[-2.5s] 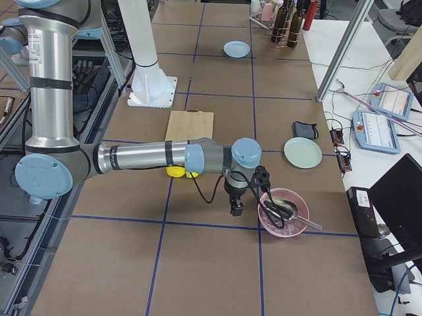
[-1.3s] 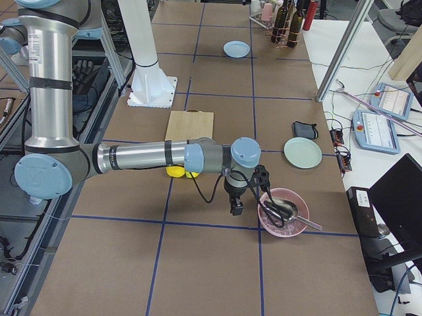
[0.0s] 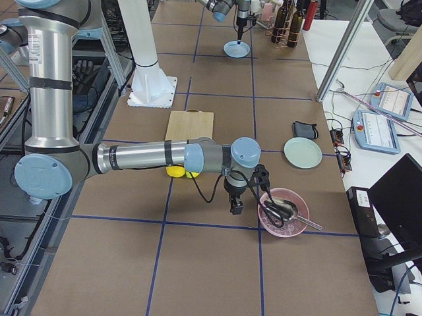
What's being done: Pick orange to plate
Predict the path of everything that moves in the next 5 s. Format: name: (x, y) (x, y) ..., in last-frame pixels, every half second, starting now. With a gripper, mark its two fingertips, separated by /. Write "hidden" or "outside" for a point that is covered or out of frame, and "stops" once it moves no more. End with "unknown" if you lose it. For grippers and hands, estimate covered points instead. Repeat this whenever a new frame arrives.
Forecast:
light blue plate: (237, 49) (237, 49) (237, 51) (238, 56) (240, 62) (237, 75) (233, 89) (231, 96) stops
left gripper: (237, 214)/(235, 210) (237, 213)/(236, 209) (238, 212)/(236, 208) (239, 208)/(237, 204) (240, 205)/(238, 201) (240, 197)/(238, 193) (239, 189)/(238, 185) (240, 178)/(239, 174) (242, 164)/(241, 160) (245, 151)/(244, 146) (245, 156)/(243, 148)
right gripper: (239, 44)/(239, 41) (238, 44)/(238, 42) (238, 46)/(238, 43) (239, 50)/(239, 48) (240, 55)/(240, 52) (237, 66)/(237, 64) (233, 79)/(233, 77) (231, 85)/(231, 82) (232, 81)/(232, 78) (233, 78)/(233, 75) (233, 77)/(233, 74)

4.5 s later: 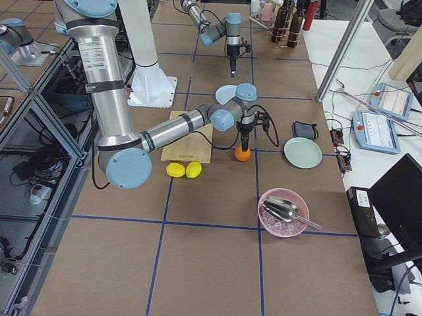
orange fruit: (243, 154) (243, 154) (243, 154) (243, 154) (241, 143) (238, 121) (235, 98) (233, 93) stops
left gripper: (245, 151)/(244, 146) (245, 156)/(243, 148) (245, 160)/(242, 150) (243, 160)/(242, 150) (241, 149)/(241, 140) (236, 126)/(238, 118) (232, 103)/(235, 96) (230, 98)/(233, 91) stops
right gripper: (233, 78)/(233, 75) (233, 77)/(233, 74) (233, 76)/(233, 74) (235, 67)/(235, 64) (236, 58)/(236, 56) (237, 51)/(237, 49) (238, 44)/(238, 42) (238, 43)/(238, 40) (238, 42)/(237, 40) (239, 41)/(238, 39) (240, 36)/(239, 34)

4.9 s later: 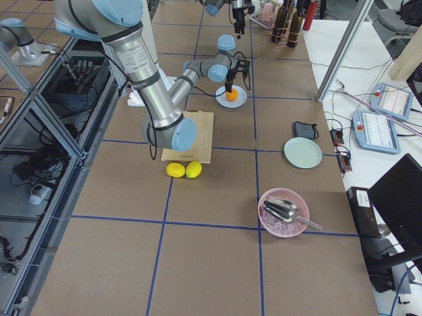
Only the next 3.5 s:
left gripper: (228, 92)/(229, 88) (237, 117)/(237, 113) (239, 145)/(238, 142) (239, 175)/(238, 172) (239, 193)/(237, 190) (237, 197)/(235, 193) (235, 200)/(233, 196) (233, 200)/(232, 197)
right gripper: (239, 39)/(239, 37) (243, 26)/(243, 24) outside outside outside outside outside outside

